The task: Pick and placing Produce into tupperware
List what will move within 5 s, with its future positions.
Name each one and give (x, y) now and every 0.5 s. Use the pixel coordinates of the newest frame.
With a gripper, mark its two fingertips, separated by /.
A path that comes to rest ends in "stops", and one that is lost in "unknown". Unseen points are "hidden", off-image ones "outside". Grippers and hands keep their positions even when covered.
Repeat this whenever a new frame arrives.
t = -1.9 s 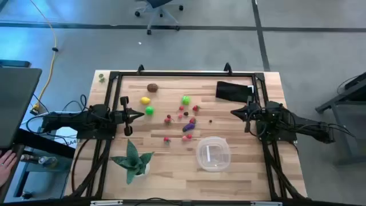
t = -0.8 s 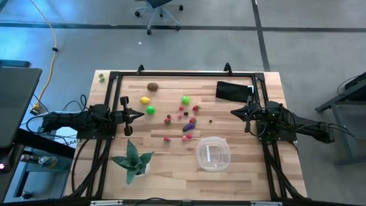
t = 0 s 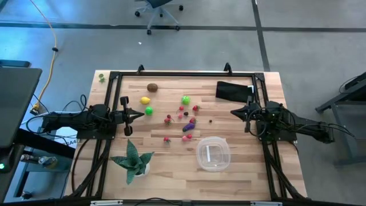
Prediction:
robot's left gripper: (145, 115)/(145, 115) (145, 115)/(145, 115) (145, 114)/(145, 114) (144, 115)/(144, 115) (136, 102)/(136, 102) (136, 93)/(136, 93) (147, 91)/(147, 91) (154, 84)/(155, 89) (151, 84)/(152, 91) stops

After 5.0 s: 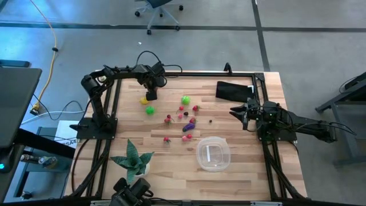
brown kiwi: (152, 88) (152, 88) (152, 88) (159, 92) (172, 96) (194, 107) (208, 136) (212, 146) hidden hidden hidden
clear plastic tupperware: (213, 154) (213, 154) (213, 154) (213, 154) (213, 154) (213, 154) (213, 154) (213, 154) (213, 154) (212, 154) (206, 153)
robot's left gripper: (152, 85)/(153, 93) (153, 85)/(153, 93) (153, 86)/(154, 93) (158, 90)/(158, 97) (173, 92)/(172, 100) (198, 103)/(195, 111) (212, 132)/(206, 140) (215, 142)/(208, 149) (212, 148)/(205, 154) (210, 148)/(203, 154) (209, 147)/(202, 154)

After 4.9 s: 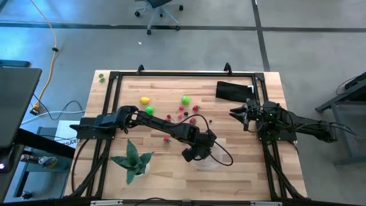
robot's left gripper: (209, 148)/(202, 154) (209, 146)/(200, 153) (205, 133)/(197, 142) (185, 111)/(180, 122) (165, 97)/(164, 110) (146, 96)/(147, 109) (144, 96)/(146, 109) (144, 96)/(146, 109) (144, 97)/(146, 109) (144, 99)/(144, 112) (144, 101)/(144, 114)
robot's right gripper: (229, 114)/(230, 111) (229, 114)/(230, 111) (229, 114)/(230, 111) (229, 115)/(229, 112) (229, 115)/(229, 112) (225, 114)/(226, 110) (219, 112)/(220, 109) (214, 117)/(216, 112) (211, 123)/(212, 117) (210, 123)/(211, 118) (210, 124)/(210, 120)

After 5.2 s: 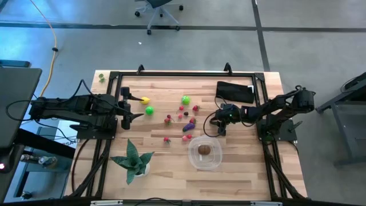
small dark berry: (210, 121) (208, 120) (208, 124) (210, 134) hidden hidden hidden (209, 149) stops
robot's right gripper: (210, 123)/(210, 121) (208, 122)/(209, 121) (206, 121)/(206, 119) (212, 141)/(212, 139) (210, 148)/(210, 147) (210, 149)/(210, 145) (204, 133)/(204, 129) (199, 109)/(199, 104) (197, 109)/(198, 102) (195, 111)/(195, 104) (195, 112)/(195, 105)

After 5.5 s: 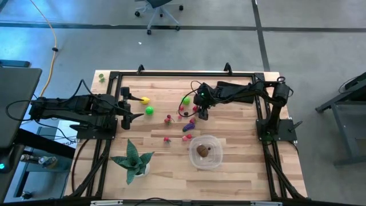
red strawberry: (196, 108) (196, 109) (200, 111) hidden hidden hidden hidden (208, 142) stops
robot's right gripper: (195, 111)/(195, 106) (195, 111)/(195, 107) (198, 111)/(198, 107) (209, 135)/(210, 130) (209, 147)/(210, 142) (208, 147)/(209, 140) (204, 137)/(206, 129) (191, 100)/(194, 93) (187, 99)/(189, 93) (185, 101)/(187, 93) (185, 103)/(186, 94)

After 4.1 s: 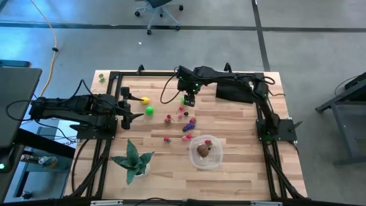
green apple: (186, 100) (186, 100) (186, 100) (186, 100) (186, 100) (186, 100) (187, 102) (191, 111) hidden hidden hidden
robot's right gripper: (186, 100)/(188, 94) (185, 100)/(186, 91) (185, 103)/(186, 94) (185, 104)/(186, 95) (184, 103)/(186, 96) (185, 103)/(186, 97) (184, 101)/(186, 94) (190, 112)/(192, 103) (204, 139)/(209, 131) (208, 151)/(212, 144) (208, 152)/(212, 145)

